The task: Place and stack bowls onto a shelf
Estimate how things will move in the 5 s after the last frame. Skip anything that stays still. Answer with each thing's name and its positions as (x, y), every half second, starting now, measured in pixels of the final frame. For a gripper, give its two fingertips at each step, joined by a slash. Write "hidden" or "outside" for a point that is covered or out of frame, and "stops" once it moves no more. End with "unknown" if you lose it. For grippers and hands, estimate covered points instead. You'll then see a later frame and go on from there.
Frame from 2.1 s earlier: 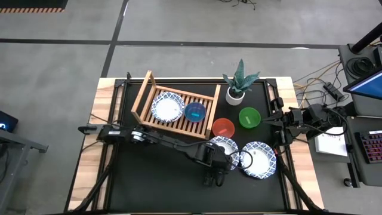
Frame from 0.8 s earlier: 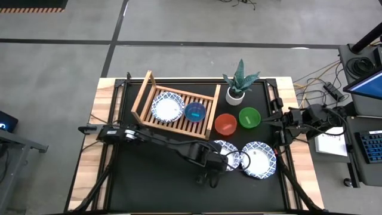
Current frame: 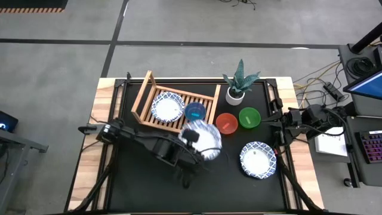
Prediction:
blue patterned paper plate: (200, 140) (185, 103) (170, 100) (169, 104) (169, 106) stops
red plastic bowl: (227, 124) (227, 124) (227, 124) (227, 124) (227, 124) (227, 124) (227, 124) (227, 124) (227, 124) (227, 124) (224, 136)
left gripper: (191, 150)/(192, 148) (180, 116)/(181, 113) (167, 113)/(168, 110) (166, 117)/(168, 113) (169, 122)/(171, 112) (180, 135)/(180, 122) (188, 144)/(187, 131) (189, 145)/(188, 133) (189, 145)/(188, 133) (190, 145)/(189, 133) (197, 152)/(198, 142)
right gripper: (261, 122)/(261, 120) (261, 122)/(261, 120) (261, 122)/(261, 120) (260, 122)/(260, 119) (259, 122)/(259, 119) (256, 119)/(256, 117) (245, 122)/(245, 119) (237, 128)/(237, 123) (234, 131)/(234, 126) (232, 135)/(230, 128) (231, 145)/(229, 139)

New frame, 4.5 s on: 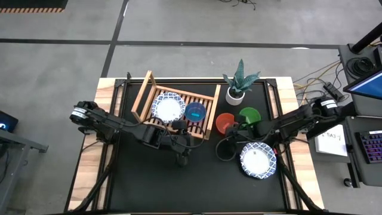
red plastic bowl: (227, 124) (224, 136) (222, 149) (219, 161) (218, 161) (215, 158) (204, 145) (195, 103) (196, 105) (195, 109) (195, 111)
left gripper: (190, 145)/(189, 133) (197, 152)/(198, 142) (205, 160)/(207, 151) (212, 168)/(215, 160) (214, 167)/(214, 164) (211, 166)/(211, 164) (199, 155)/(199, 153) (193, 114)/(193, 112) (195, 115)/(195, 112) (195, 118)/(195, 116) (195, 119)/(195, 116)
right gripper: (232, 135)/(230, 128) (231, 145)/(229, 139) (230, 155)/(228, 151) (229, 165)/(226, 162) (227, 167)/(226, 163) (227, 168)/(221, 160) (240, 162)/(239, 155) (242, 162)/(241, 159) stops

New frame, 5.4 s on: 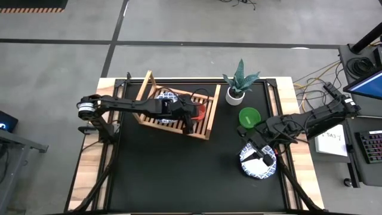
left gripper: (195, 119)/(195, 116) (195, 121)/(196, 115) (195, 122)/(199, 112) (192, 123)/(197, 113) (193, 126)/(198, 118) (195, 130)/(198, 123) stops
right gripper: (241, 162)/(240, 159) (239, 161)/(238, 158) (240, 162)/(239, 159) (237, 163)/(237, 160) (233, 158)/(231, 151) (235, 144)/(234, 135) (242, 133)/(241, 123) (245, 131)/(245, 119) (247, 130)/(247, 118) (247, 130)/(247, 118) (248, 140)/(248, 129)

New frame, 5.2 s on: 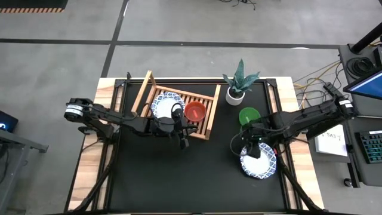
blue patterned paper plate: (258, 160) (257, 159) (255, 157) (250, 159) (240, 159) (223, 156) (214, 156) (211, 158) (208, 159) (203, 160) (186, 149)
left gripper: (196, 131)/(198, 126) (196, 131)/(198, 126) (196, 131)/(198, 126) (196, 131)/(198, 126) (196, 137)/(198, 133) (197, 147)/(199, 141) (198, 153)/(201, 145) (199, 153)/(202, 146) (200, 151)/(203, 148) (198, 150)/(200, 148) (179, 142)/(181, 139)
right gripper: (249, 147)/(248, 136) (250, 148)/(249, 141) (250, 146)/(249, 142) (247, 146)/(247, 143) (241, 146)/(240, 143) (230, 145)/(229, 142) (224, 147)/(223, 144) (221, 148)/(219, 144) (218, 149)/(216, 145) (217, 152)/(213, 141) (229, 148)/(224, 136)

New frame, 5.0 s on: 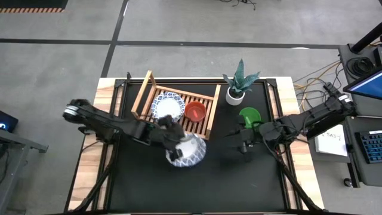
blue patterned paper plate: (186, 149) (174, 121) (168, 105) (168, 106) stops
left gripper: (179, 142)/(181, 139) (166, 112)/(167, 109) (158, 95)/(160, 92) (158, 97)/(160, 94) (157, 99)/(162, 94) (155, 100)/(164, 89) (162, 103)/(172, 92) (166, 104)/(176, 93) (168, 104)/(178, 93) (171, 106)/(180, 96) (171, 122)/(175, 112)

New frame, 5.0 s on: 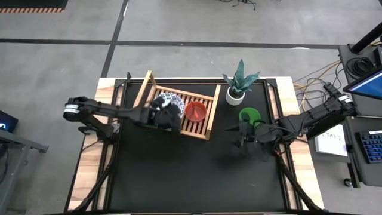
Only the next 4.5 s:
green plastic bowl: (249, 118) (249, 118) (249, 118) (249, 117) (245, 117) (234, 117) (217, 112) (199, 107) (193, 105) (195, 108)
left gripper: (171, 122)/(175, 112) (173, 134)/(177, 124) (174, 137)/(177, 127) (174, 137)/(177, 127) (171, 138)/(175, 128) (166, 138)/(172, 126) (160, 133)/(166, 121) (154, 131)/(160, 118) stops
right gripper: (230, 142)/(224, 130) (239, 129)/(237, 118) (242, 126)/(242, 116) (242, 124)/(242, 120) (240, 126)/(241, 123) (231, 127)/(231, 124) (215, 124)/(216, 121) (197, 118)/(198, 115) (192, 115)/(193, 112) (193, 119)/(194, 114)

